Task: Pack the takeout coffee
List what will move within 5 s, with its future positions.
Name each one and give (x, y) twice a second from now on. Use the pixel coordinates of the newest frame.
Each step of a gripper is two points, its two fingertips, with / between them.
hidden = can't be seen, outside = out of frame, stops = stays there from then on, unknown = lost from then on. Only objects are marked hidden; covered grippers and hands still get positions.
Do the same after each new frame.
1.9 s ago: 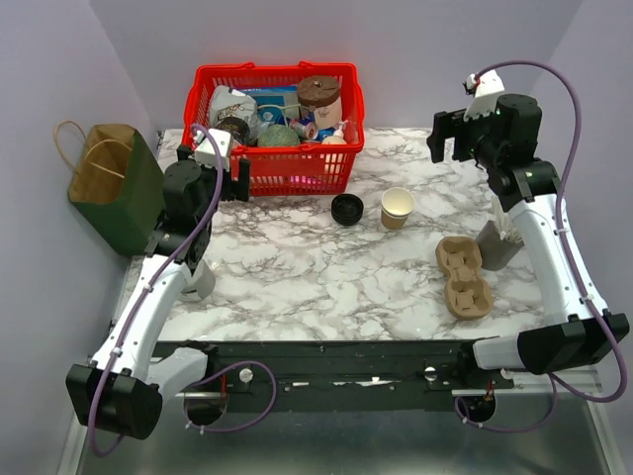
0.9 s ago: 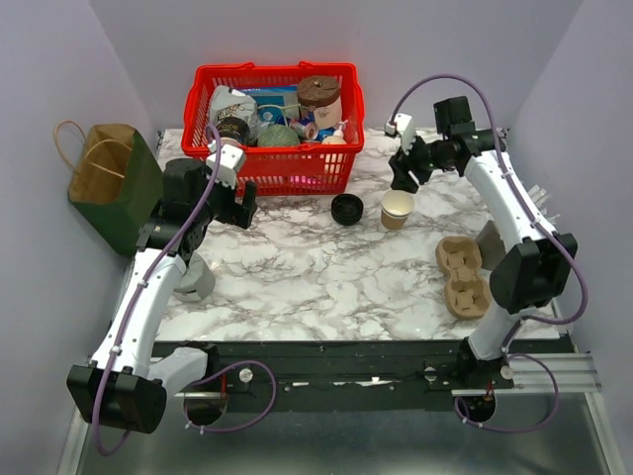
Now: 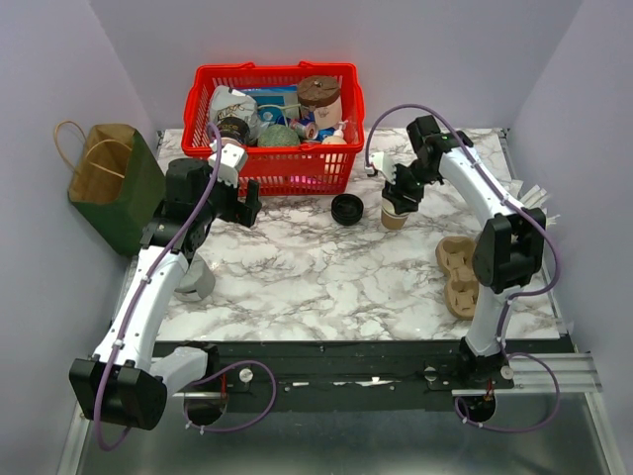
inner brown paper cup: (397, 206) (397, 206) (397, 206) (398, 199) (401, 189) (404, 181) (409, 164) (369, 218) (338, 259) (328, 269) (328, 266)
outer brown paper cup: (396, 210) (396, 210) (396, 210) (397, 203) (400, 194) (401, 189) (402, 183) stops
robot's left gripper: (229, 190)/(260, 203) (230, 191)/(261, 204) (230, 192)/(261, 205) (231, 191)/(262, 204) (235, 193)/(265, 206) (237, 194)/(267, 206) stops
robot's right gripper: (396, 213)/(397, 197) (395, 216)/(396, 202) (396, 216)/(396, 206) (397, 212)/(397, 210) (402, 195)/(402, 195) (404, 184)/(404, 184) (409, 175)/(409, 175) (372, 218)/(372, 218) (347, 267)/(347, 267) (337, 281)/(337, 281) (336, 280)/(334, 276)

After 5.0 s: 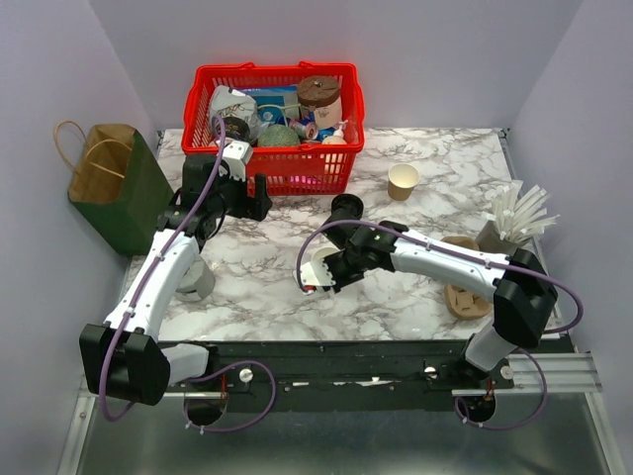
robot's left gripper: (241, 194)/(271, 202) (244, 193)/(273, 202) (246, 199)/(273, 219) (251, 206)/(277, 225) stops
robot's right gripper: (336, 280)/(334, 276) (339, 244)/(335, 228) (358, 221)/(355, 204) (359, 223)/(354, 210) (357, 219)/(352, 206) (355, 218)/(350, 207) (351, 219)/(347, 210) (353, 227)/(348, 216) (345, 219)/(341, 206) (349, 226)/(345, 215) (348, 221)/(346, 215)

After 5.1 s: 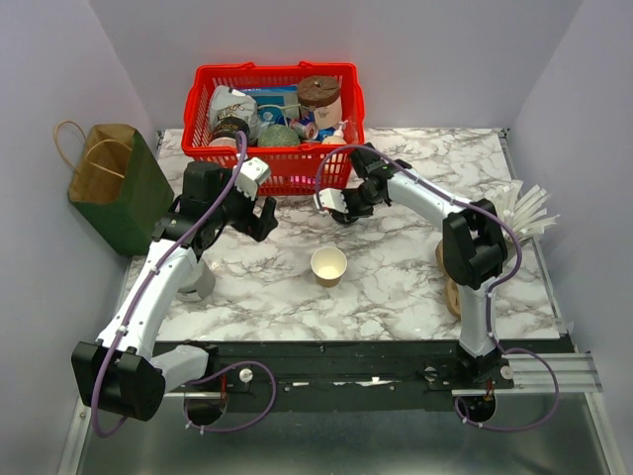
black plastic cup lid: (345, 208) (345, 208) (344, 208) (343, 207) (341, 202) (337, 198) (335, 206) (336, 209) (345, 207) (326, 250) (328, 253)
robot's left gripper: (251, 202)/(277, 222) (251, 201)/(277, 220) (251, 203)/(277, 222) (251, 203)/(277, 222) (264, 205)/(282, 236) (317, 205)/(316, 236) (337, 205)/(331, 233) (341, 217)/(339, 223) (334, 203)/(335, 211) (324, 244)/(327, 245) (325, 244)/(327, 244)
robot's right gripper: (348, 219)/(346, 215) (348, 219)/(346, 214) (347, 219)/(346, 215) (347, 216)/(346, 215) (349, 212)/(349, 211) (343, 215)/(342, 214) (342, 221)/(341, 220) (342, 223)/(342, 222) (365, 214)/(369, 186) (347, 233)/(356, 215) (341, 241)/(351, 229)

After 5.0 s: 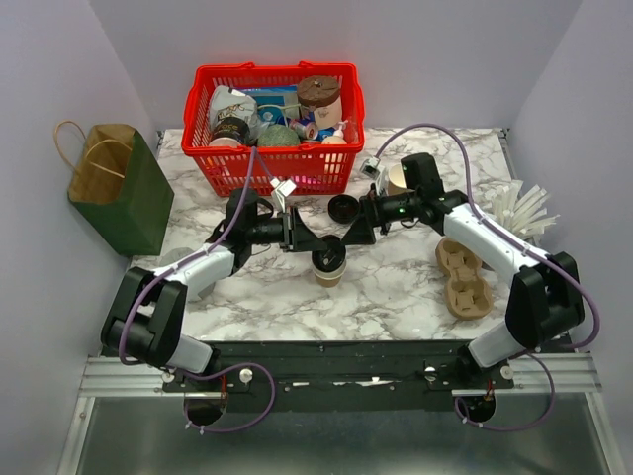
robot's left gripper: (325, 244)/(327, 244) (322, 246)/(324, 246) (314, 249)/(321, 249) (314, 245)/(323, 246) (313, 247)/(324, 250) (319, 250)/(330, 254) (320, 248)/(333, 253) (316, 250)/(329, 255) (316, 255)/(329, 259) (318, 258)/(329, 257) (318, 257)/(327, 253)
robot's right gripper: (341, 241)/(351, 229) (339, 246)/(350, 236) (336, 247)/(348, 238) (337, 247)/(350, 239) (339, 247)/(353, 237) (340, 248)/(355, 238) (342, 256)/(357, 246) (339, 259)/(351, 252) (337, 265)/(348, 261) (335, 266)/(344, 264) (335, 260)/(342, 261)

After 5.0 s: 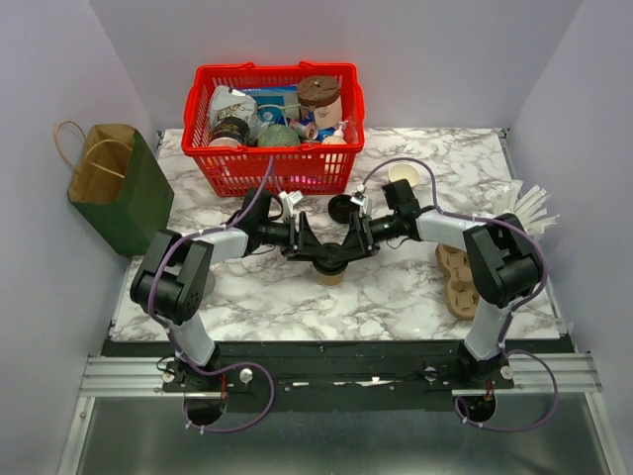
inner brown paper cup: (330, 264) (333, 267) (337, 270) (336, 275) (334, 276) (335, 276) (335, 276) (337, 275) (338, 272) stops
black plastic cup lid: (330, 258) (333, 261) (337, 266) (336, 273) (334, 272) (335, 272) (335, 272) (337, 271) stops
robot's left gripper: (318, 257)/(327, 253) (320, 259)/(328, 255) (328, 261)/(337, 260) (332, 251)/(340, 252) (309, 256)/(319, 254) (310, 263)/(319, 260) (312, 263)/(321, 260) (315, 260)/(324, 259) (318, 253)/(329, 254) stops
robot's right gripper: (335, 260)/(342, 262) (336, 262)/(344, 264) (343, 269)/(350, 269) (343, 275)/(348, 272) (350, 267)/(356, 267) (352, 268)/(358, 270) (352, 269)/(358, 272) (353, 270)/(360, 274) (354, 271)/(361, 278) (353, 269)/(360, 275) (353, 263)/(362, 264)

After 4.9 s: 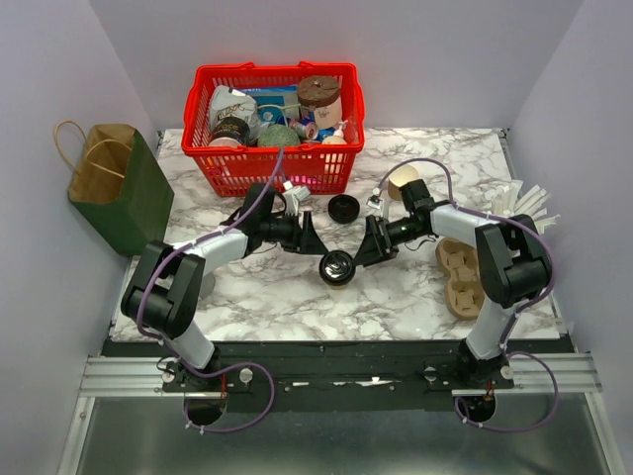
black plastic cup lid: (337, 267) (339, 261) (339, 261) (340, 260) (339, 259) (341, 258) stops
robot's left gripper: (318, 248)/(328, 250) (317, 248)/(326, 249) (320, 265)/(332, 273) (320, 271)/(336, 279) (326, 270)/(340, 275) (326, 271)/(343, 274) (325, 257)/(342, 267) (317, 240)/(332, 255) (289, 225)/(309, 237) (273, 212)/(296, 221) (271, 211)/(295, 219)
robot's right gripper: (353, 263)/(362, 265) (350, 254)/(357, 254) (347, 253)/(354, 253) (342, 258)/(350, 258) (341, 257)/(348, 261) (342, 255)/(349, 258) (341, 250)/(349, 251) (352, 242)/(361, 231) (346, 250)/(343, 219) (342, 265)/(332, 235) (344, 264)/(335, 240)

